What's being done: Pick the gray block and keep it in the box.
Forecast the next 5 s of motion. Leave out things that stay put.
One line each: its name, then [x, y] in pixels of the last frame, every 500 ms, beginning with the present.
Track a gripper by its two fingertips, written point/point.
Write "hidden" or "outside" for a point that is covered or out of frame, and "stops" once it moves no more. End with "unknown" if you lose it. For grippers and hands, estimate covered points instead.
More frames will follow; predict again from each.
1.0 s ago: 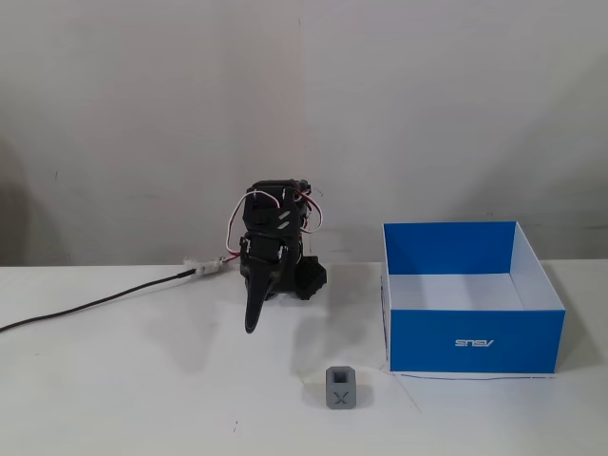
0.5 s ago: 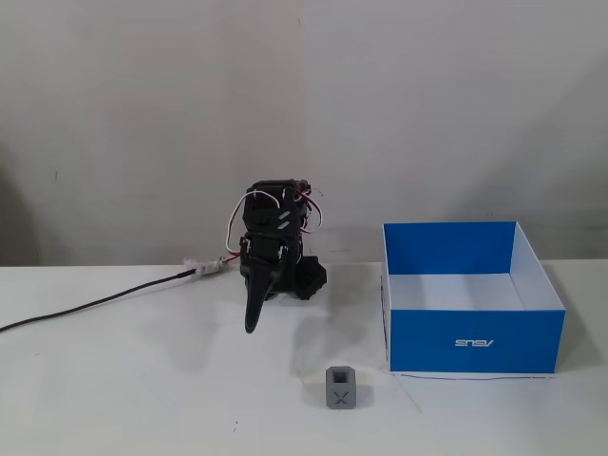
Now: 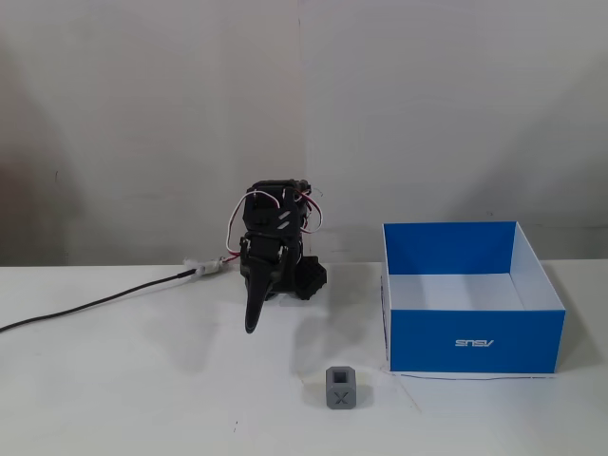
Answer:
gray block: [341, 388] [341, 388] [341, 388] [341, 388] [336, 388] [353, 357] [415, 278] [431, 277] [425, 297] stops
gripper: [263, 343]/[263, 343] [269, 343]/[269, 343] [279, 328]/[279, 328] [333, 344]/[348, 359] [337, 373]/[354, 400] [333, 359]/[341, 369] [416, 255]/[435, 252] [431, 249]/[472, 242] [291, 308]/[291, 308] [248, 352]/[248, 352] [282, 352]/[282, 352]

